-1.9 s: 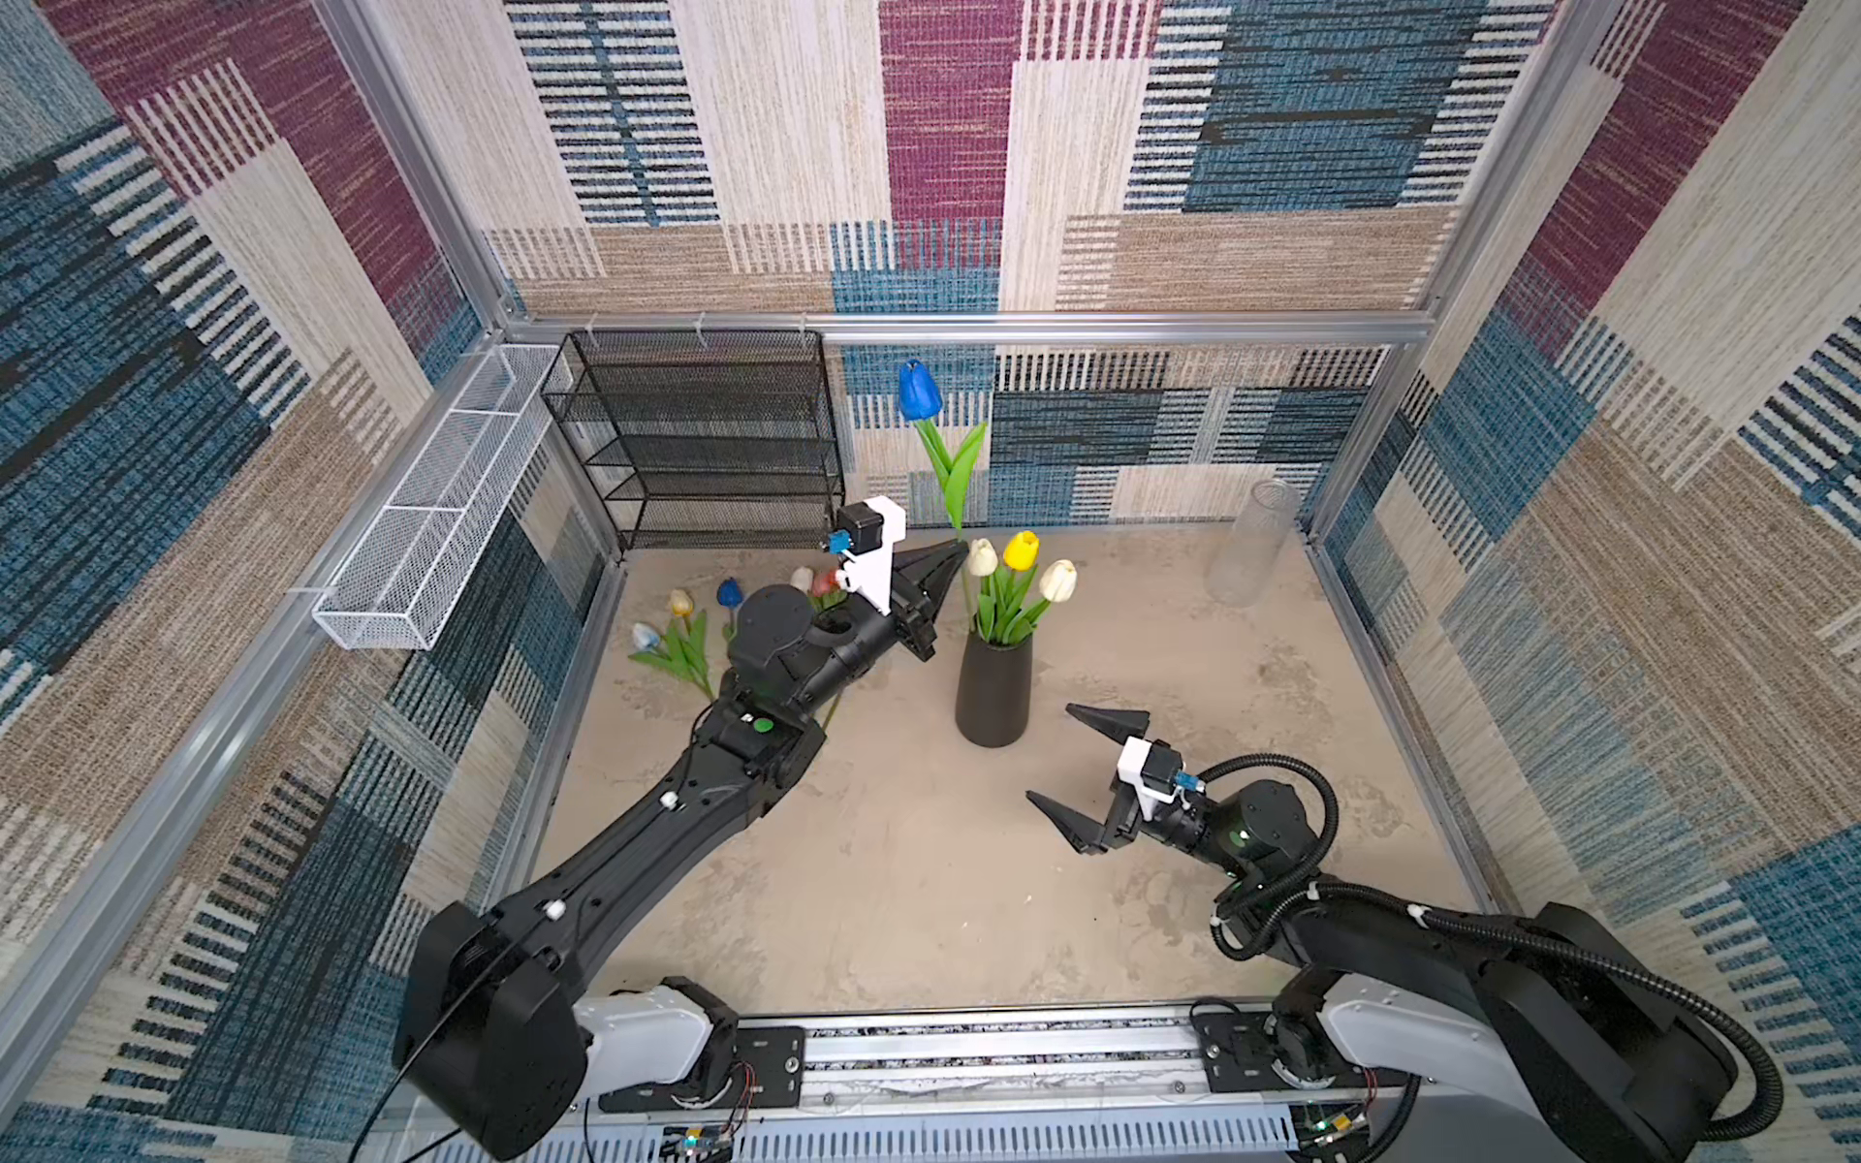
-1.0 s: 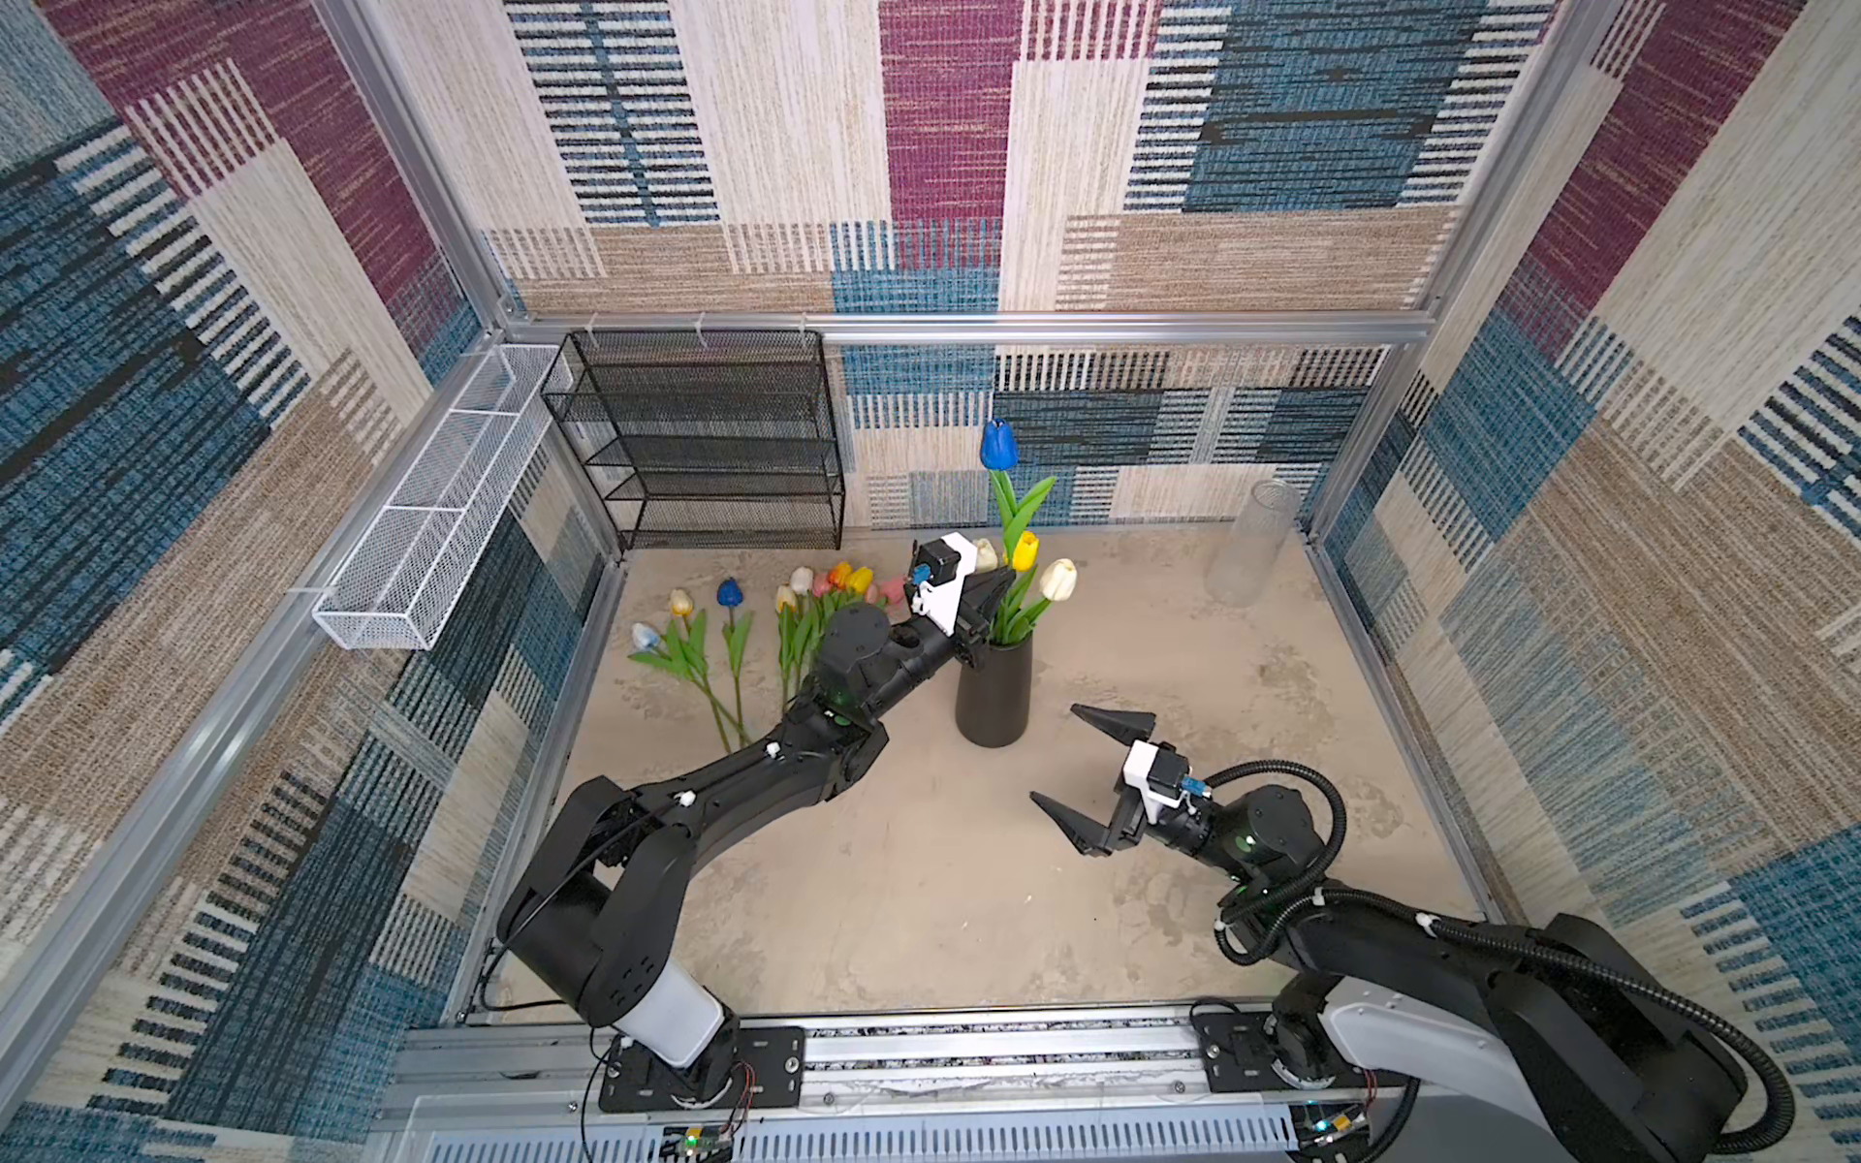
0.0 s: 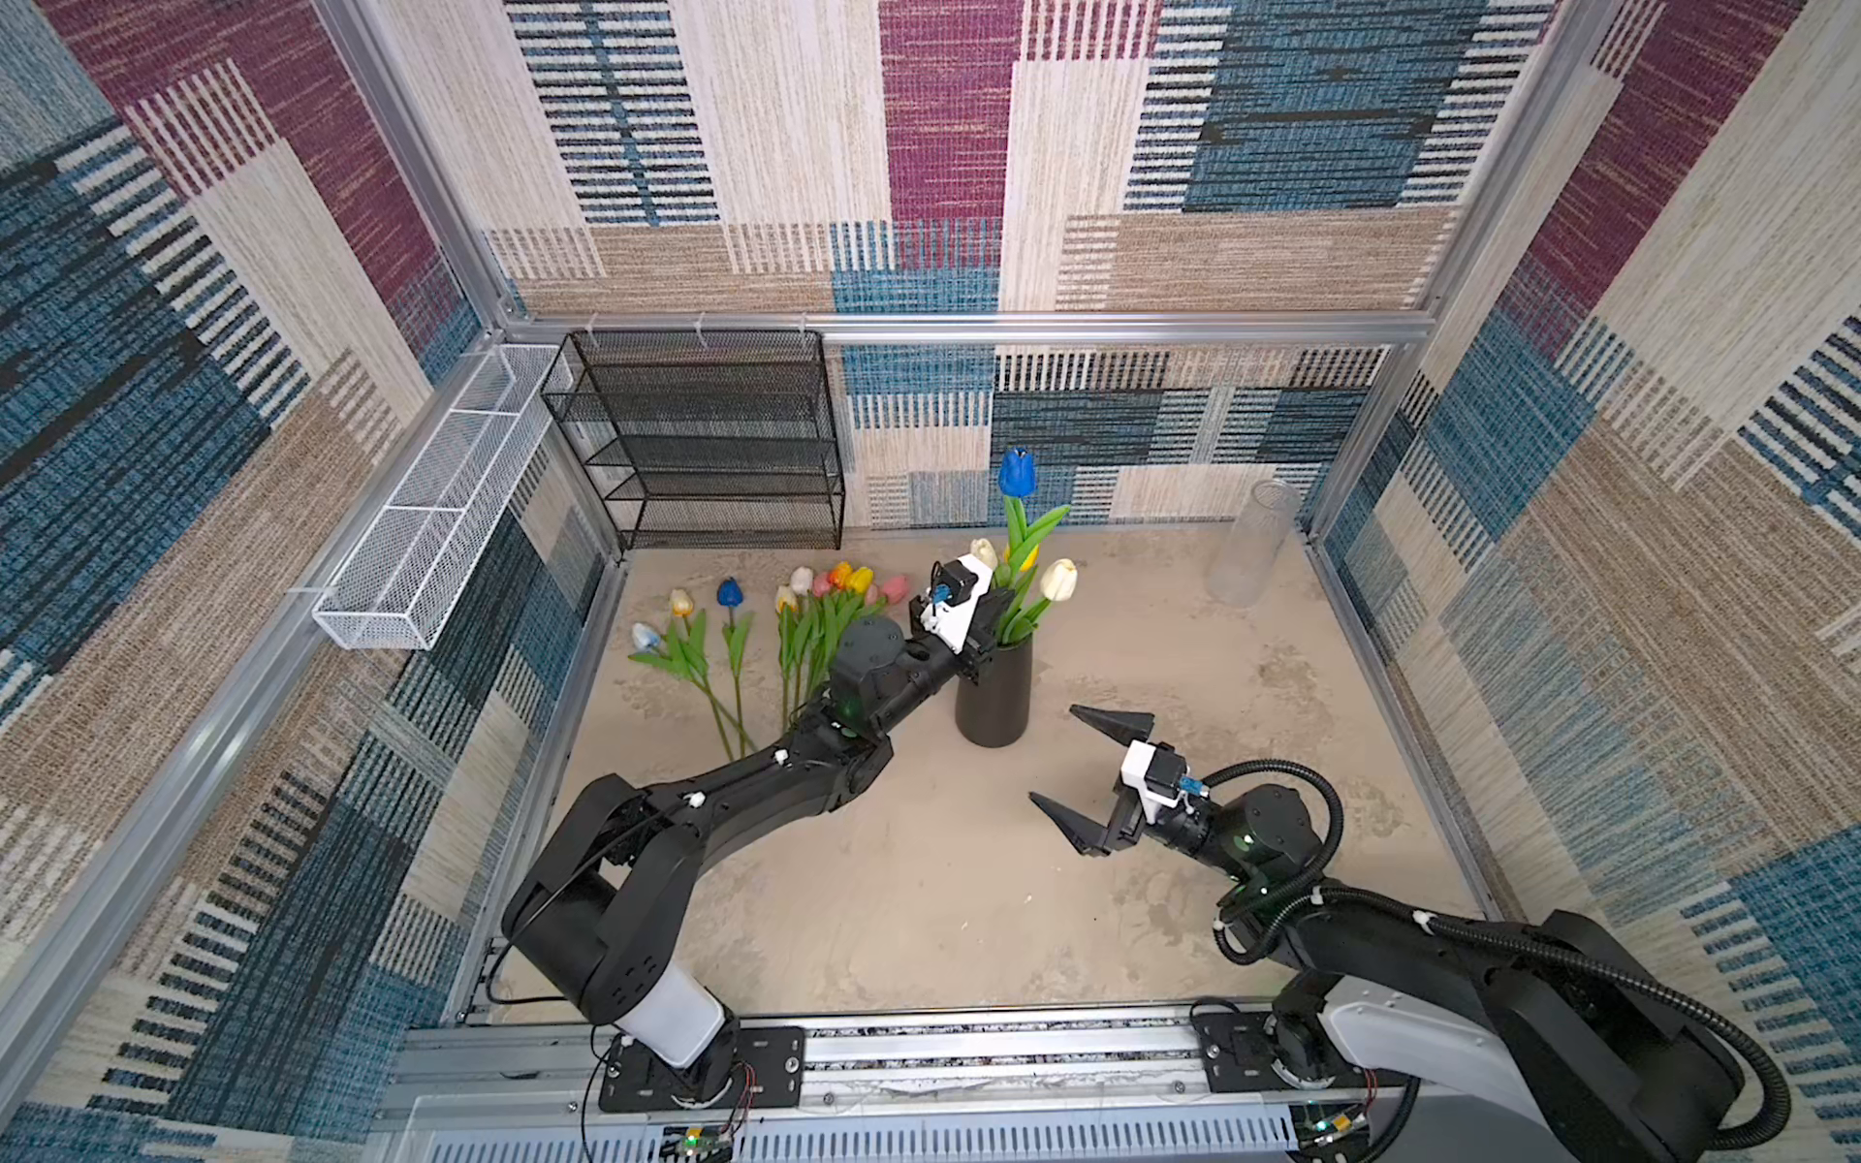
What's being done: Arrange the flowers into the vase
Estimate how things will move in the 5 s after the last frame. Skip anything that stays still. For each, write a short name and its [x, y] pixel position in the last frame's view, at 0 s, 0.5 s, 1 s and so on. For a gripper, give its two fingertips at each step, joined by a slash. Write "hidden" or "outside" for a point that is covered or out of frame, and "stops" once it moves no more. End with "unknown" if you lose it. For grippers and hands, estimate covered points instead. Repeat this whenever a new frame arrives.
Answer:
blue tulip: [1021, 532] [1004, 608] stops
robot's left gripper: [1011, 591]/[1013, 593] [989, 591]/[1010, 609] [952, 586]/[993, 626] [930, 575]/[984, 634] [887, 613]/[947, 672] [772, 664]/[844, 690] [676, 703]/[740, 683] [685, 740]/[723, 722] [696, 740]/[724, 727] stops

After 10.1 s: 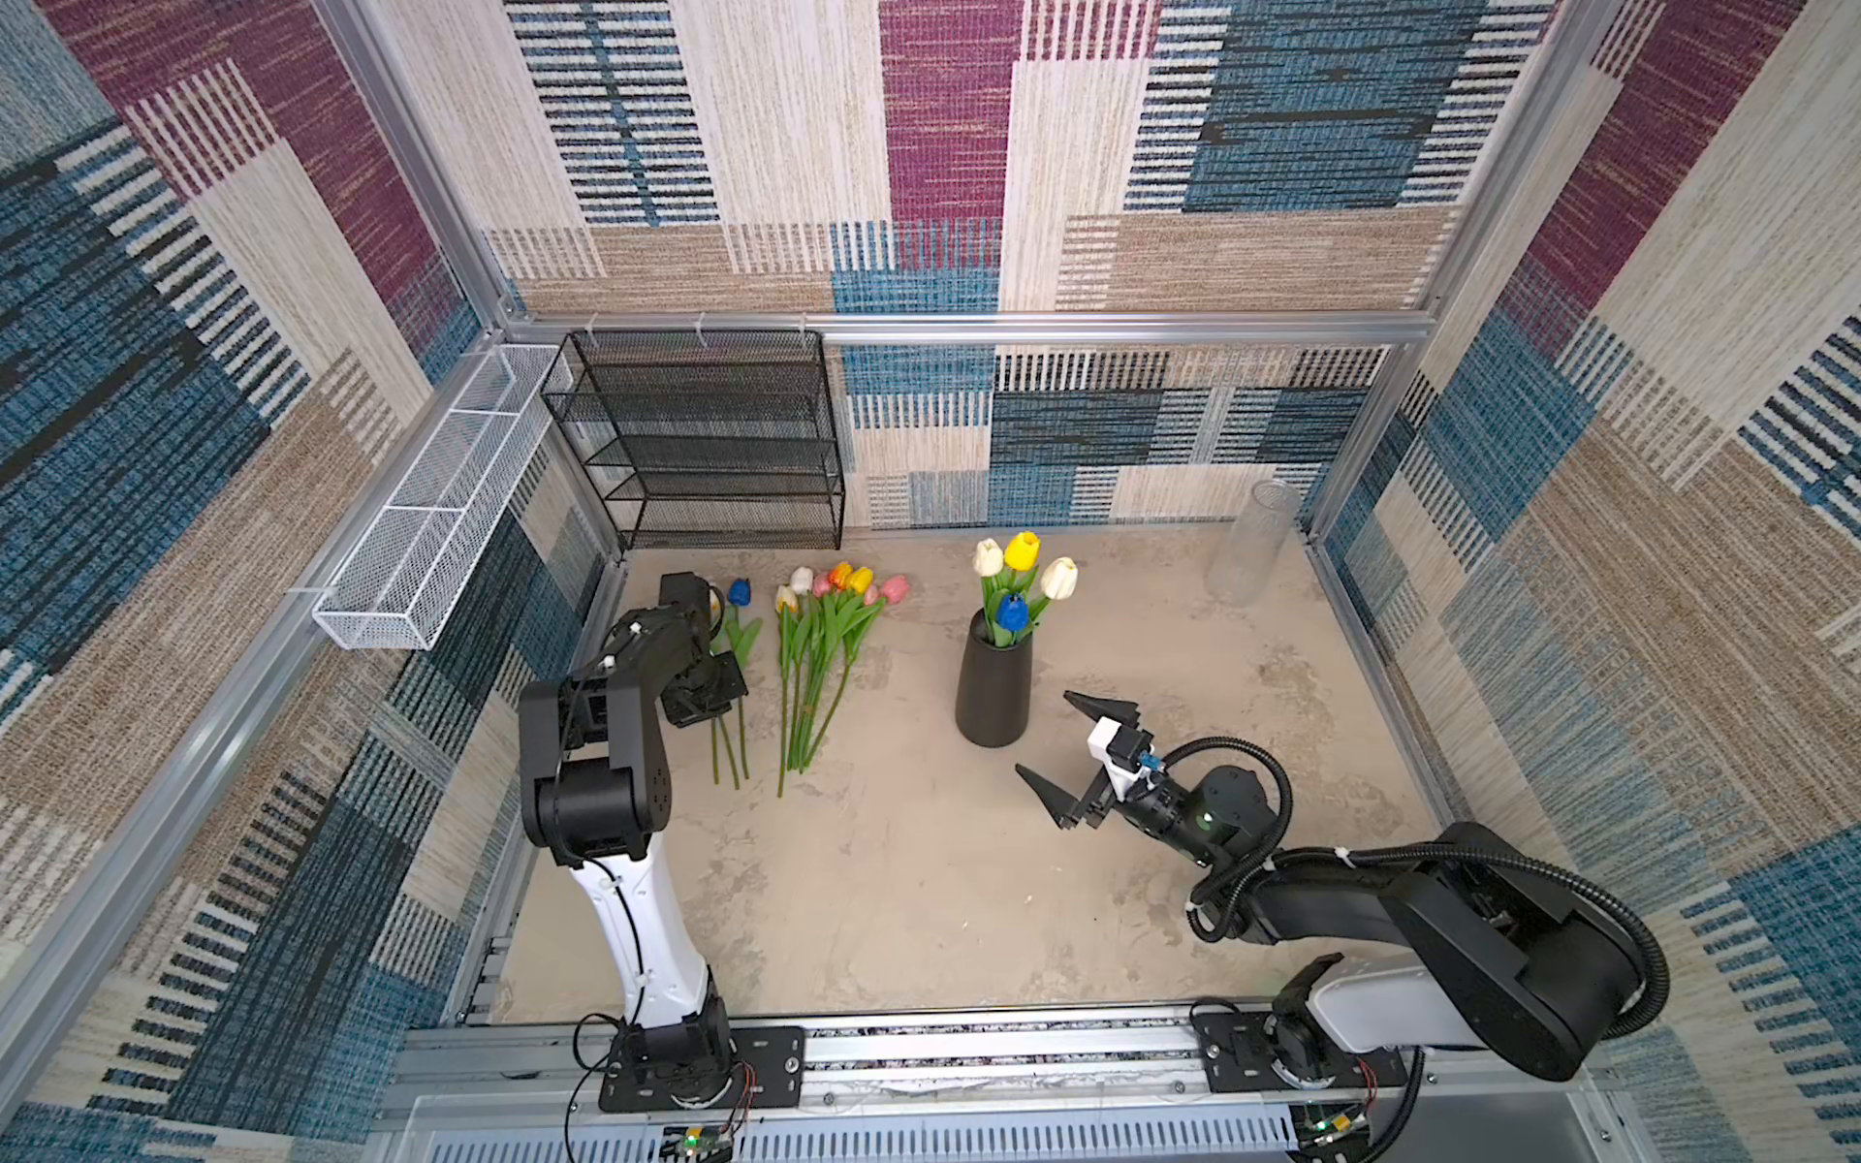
pale blue-white tulip: [704, 683] [692, 677] [803, 552] [977, 456] [980, 486] [977, 509] [972, 497] [976, 483] [972, 501] [978, 522] [976, 592]
robot's left gripper: [718, 713]/[721, 712] [708, 692]/[710, 691] [820, 631]/[821, 631] [982, 535]/[984, 535] [988, 554]/[990, 554] [984, 573]/[985, 575] [978, 561]/[979, 562] [986, 555]/[987, 556] [983, 572]/[984, 573] [984, 585]/[985, 586] [951, 612]/[974, 628]

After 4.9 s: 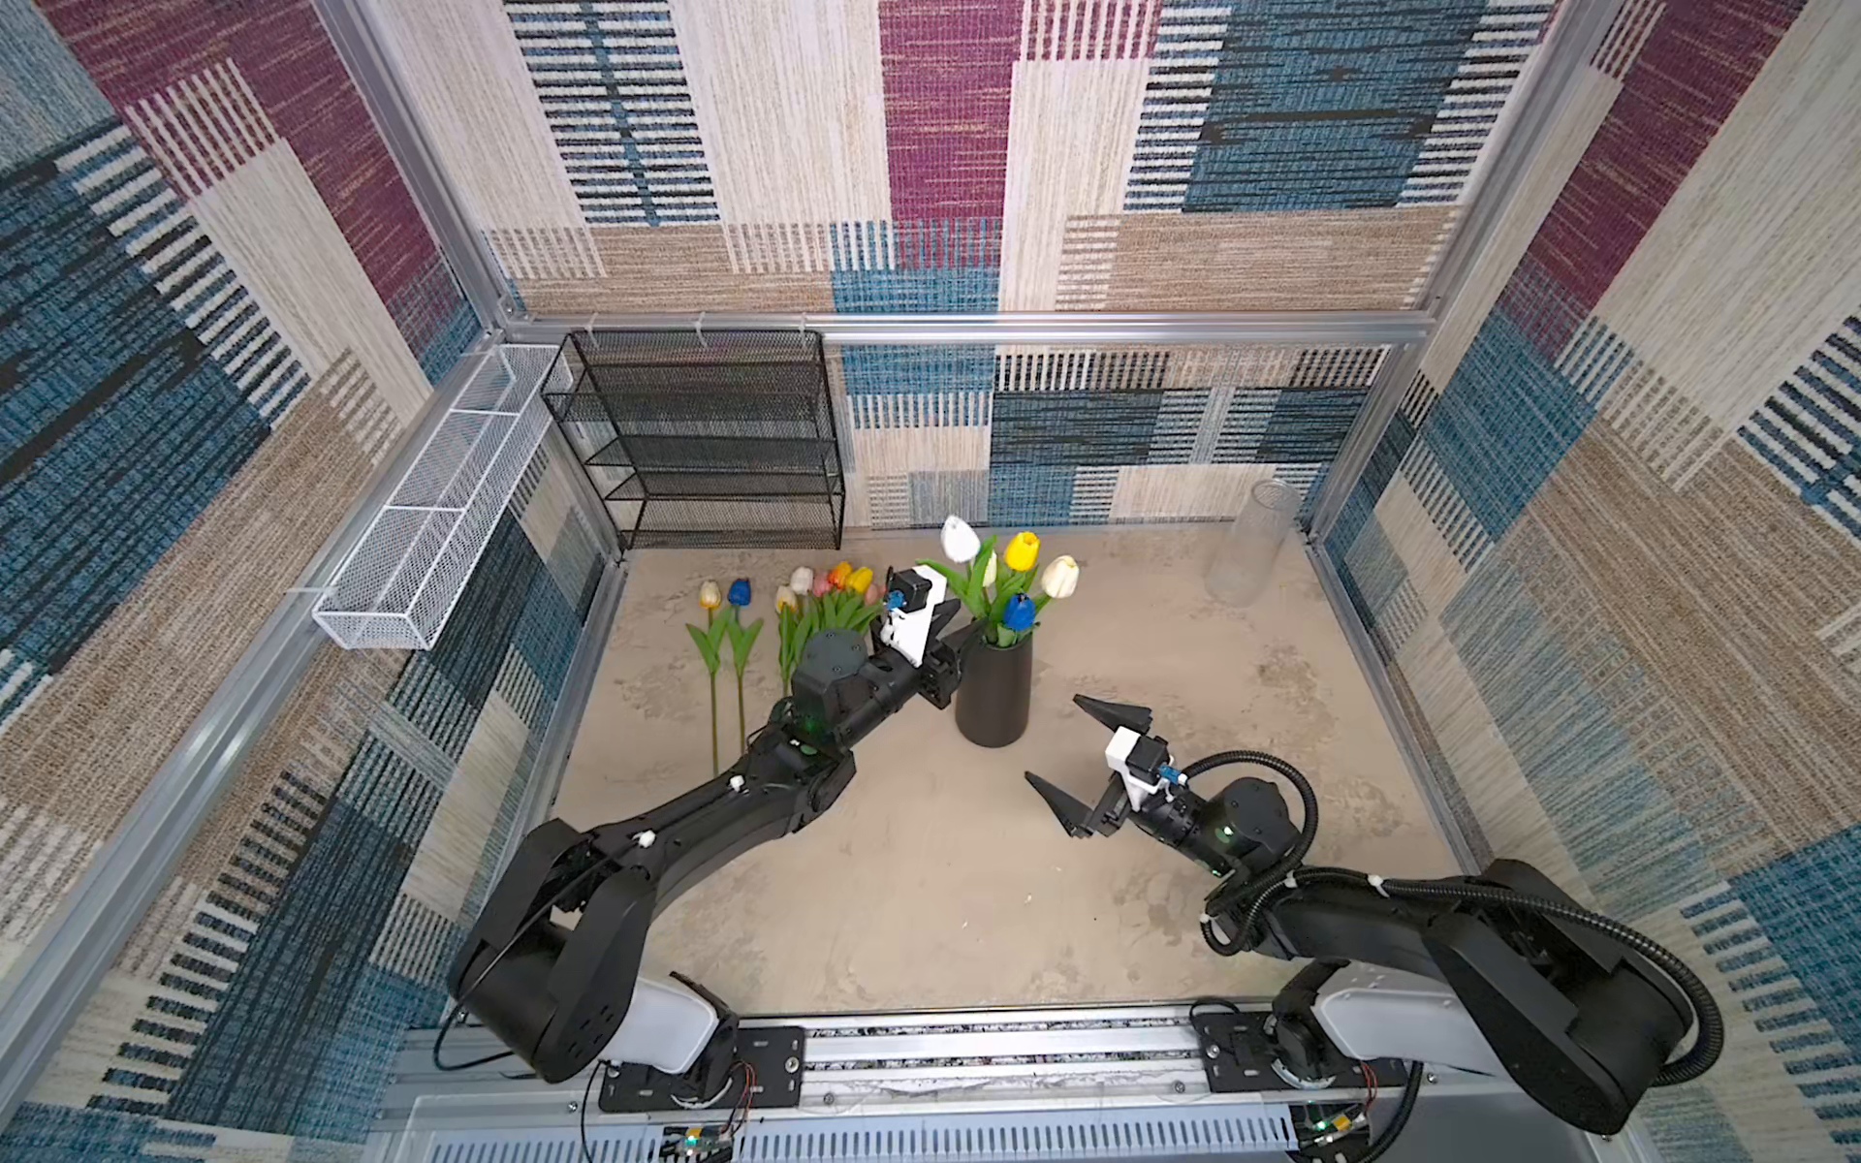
cream tulip: [712, 666] [712, 666] [712, 666] [710, 684] [708, 702] [711, 679] [738, 599] [819, 528] [901, 456] [930, 459] [954, 465]
robot's left gripper: [960, 604]/[986, 622] [824, 610]/[853, 617] [711, 694]/[734, 690] [699, 697]/[722, 693] [710, 700]/[712, 700] [718, 714]/[720, 713] [753, 649]/[755, 649] [859, 567]/[862, 569] [904, 524]/[906, 525] [935, 517]/[937, 519] [965, 514]/[966, 515]

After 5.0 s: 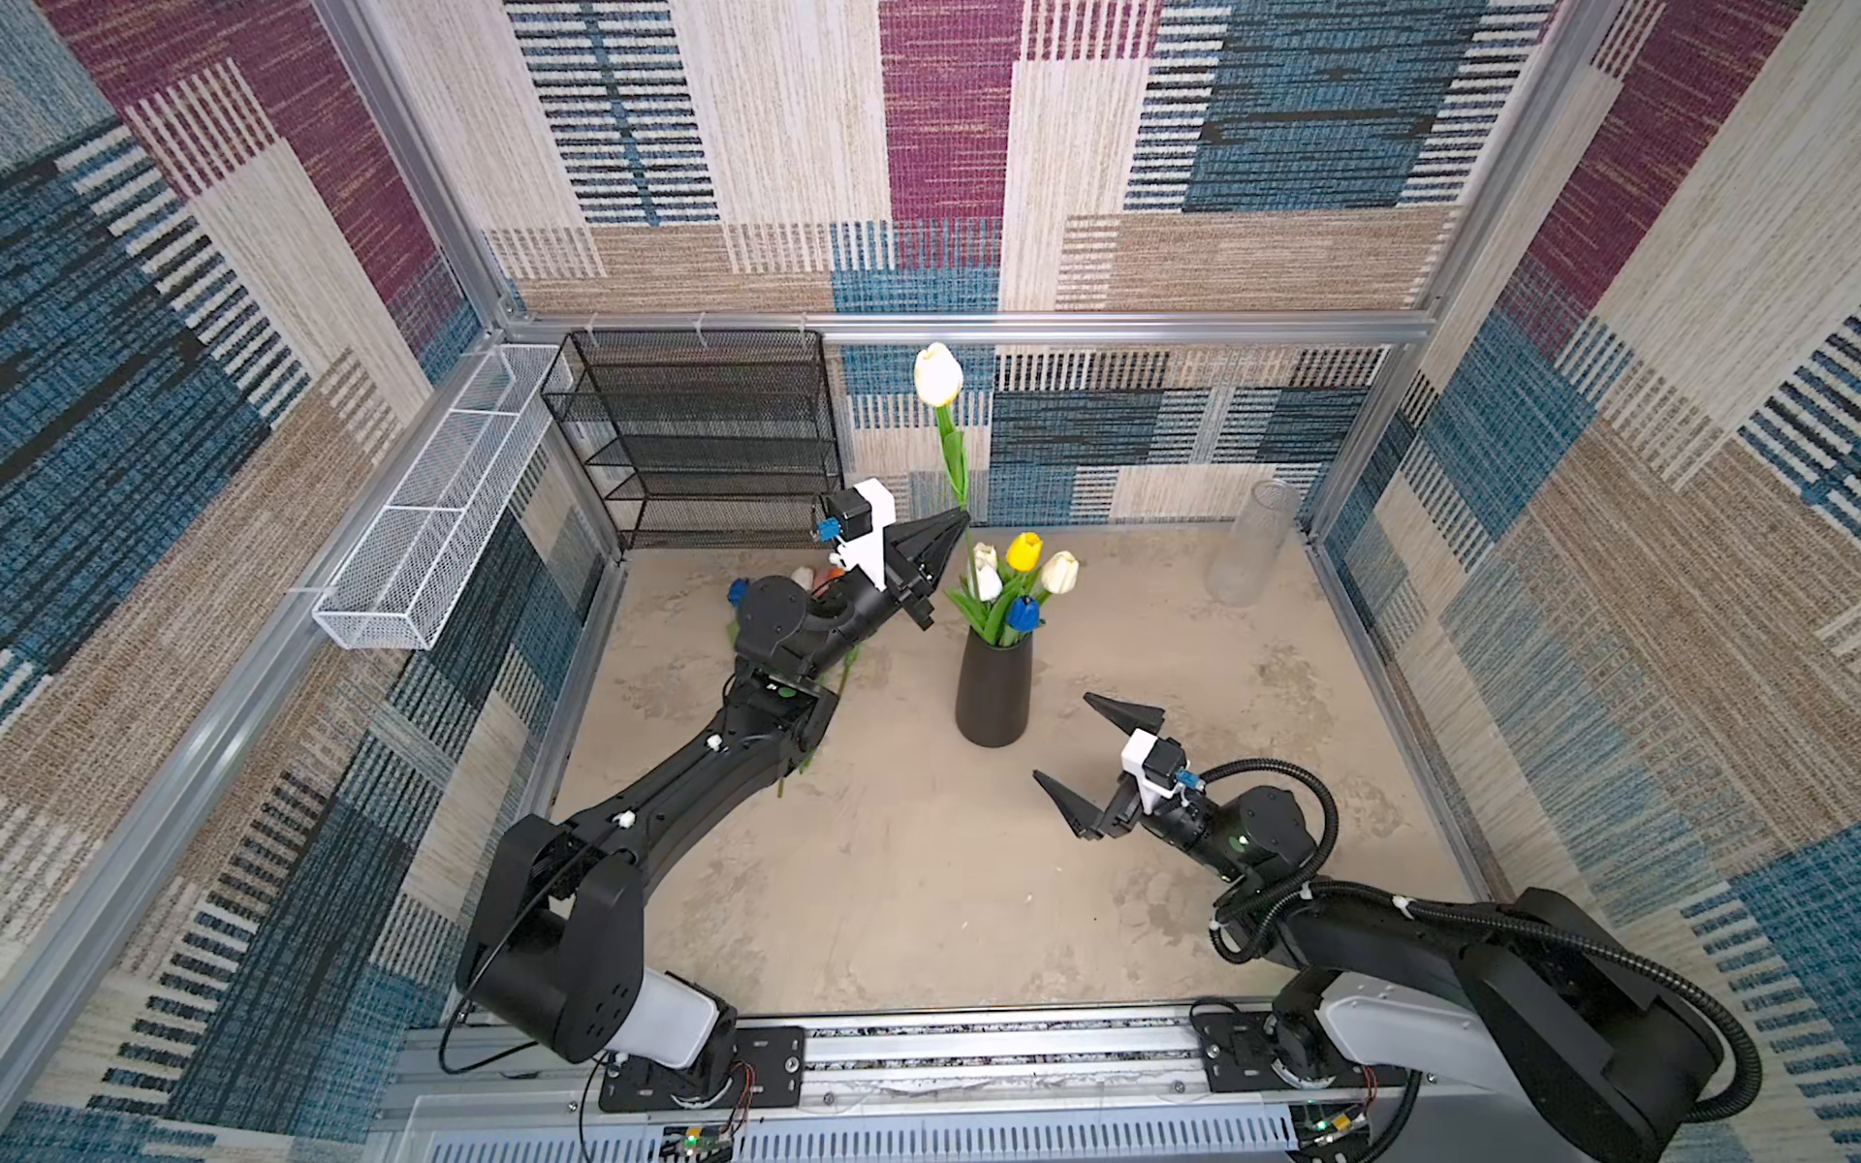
cream tulip: [954, 465] [957, 488] [957, 488] [971, 512] [1021, 544] [1009, 593] stops
robot's left gripper: [965, 514]/[966, 515] [967, 538]/[969, 540] [971, 535]/[973, 536] [979, 563]/[981, 564] [1007, 599]/[1009, 601] [976, 587]/[1009, 620] [873, 573]/[926, 619] [692, 644]/[747, 634] [720, 699]/[759, 691] [729, 689]/[741, 688] [729, 712]/[731, 711]

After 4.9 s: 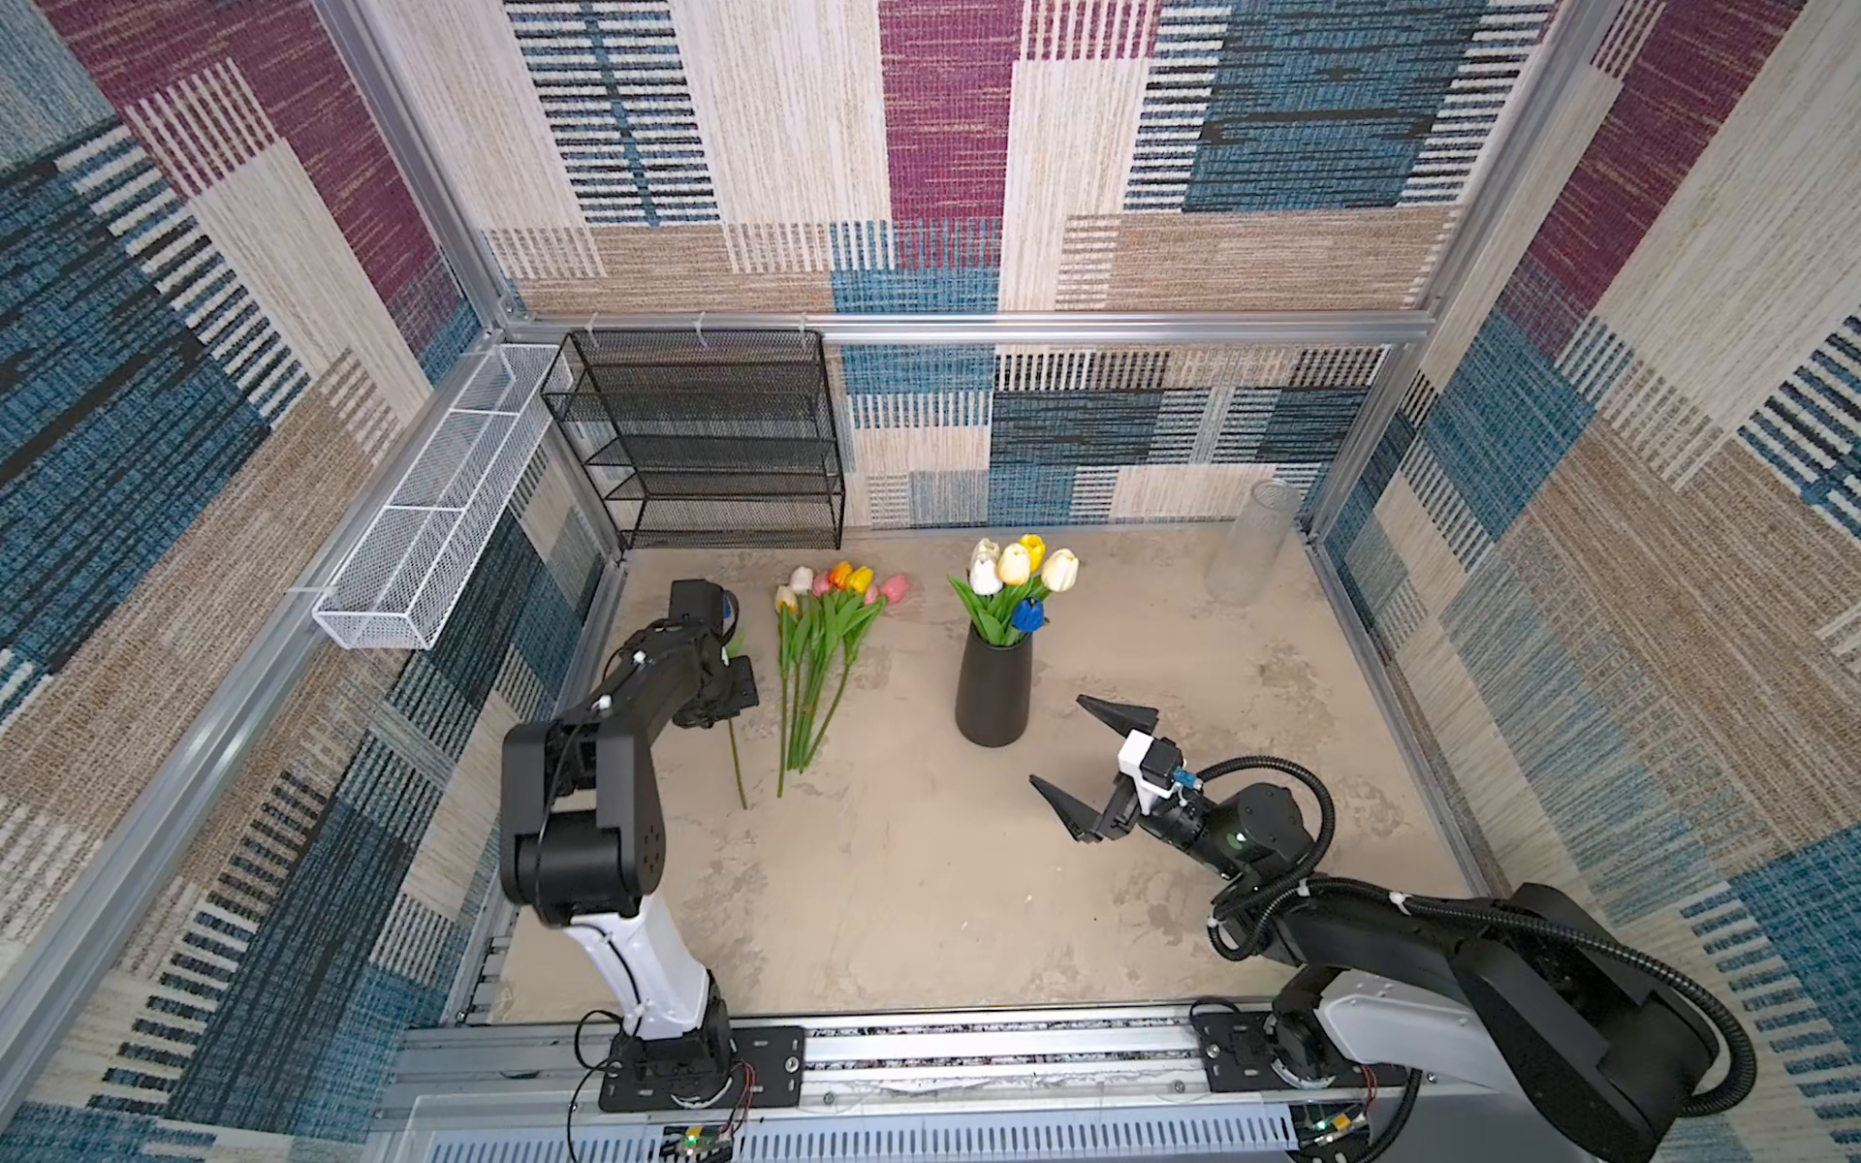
blue tulip: [1024, 622] [1024, 622] [1024, 622] [1024, 622] [1024, 622] [1026, 622] [1025, 620] [1019, 618] [1019, 608] [1021, 565] [1005, 502]
pale blue-white tulip: [986, 602] [986, 602] [986, 602] [986, 602] [986, 602] [986, 602] [984, 600] [981, 593] [986, 581] [990, 541] [977, 479]
cream tulip: [1009, 593] [1009, 593] [1009, 593] [1009, 593] [1009, 590] [1009, 590] [1009, 590] [1008, 586] [1011, 576] [1012, 537] [996, 476]
blue tulip: [730, 689] [853, 589] [959, 504] [992, 486] [997, 520] [999, 585] [1002, 611] [997, 606] [997, 596] [1001, 556] [987, 492]
dark vase: [995, 683] [995, 683] [995, 683] [995, 683] [995, 683] [995, 683] [995, 683] [995, 677] [999, 666] [1003, 623] [992, 559]
robot's left gripper: [729, 707]/[731, 707] [826, 629]/[828, 630] [970, 555]/[972, 556] [995, 541]/[997, 543] [997, 575]/[999, 576] [988, 594]/[1011, 616] [905, 606]/[940, 633] [863, 648]/[916, 688] [854, 645]/[910, 680] [846, 642]/[905, 672] [838, 638]/[899, 668]
robot's right gripper: [1032, 777]/[1078, 700] [1032, 777]/[1078, 701] [1039, 776]/[1088, 701] [1043, 776]/[1093, 700] [1038, 777]/[1087, 702] [1023, 732]/[1077, 666] [989, 685]/[1040, 632] [966, 661]/[1009, 615] [972, 651]/[1010, 608] [982, 607]/[1020, 567] [960, 527]/[996, 492]

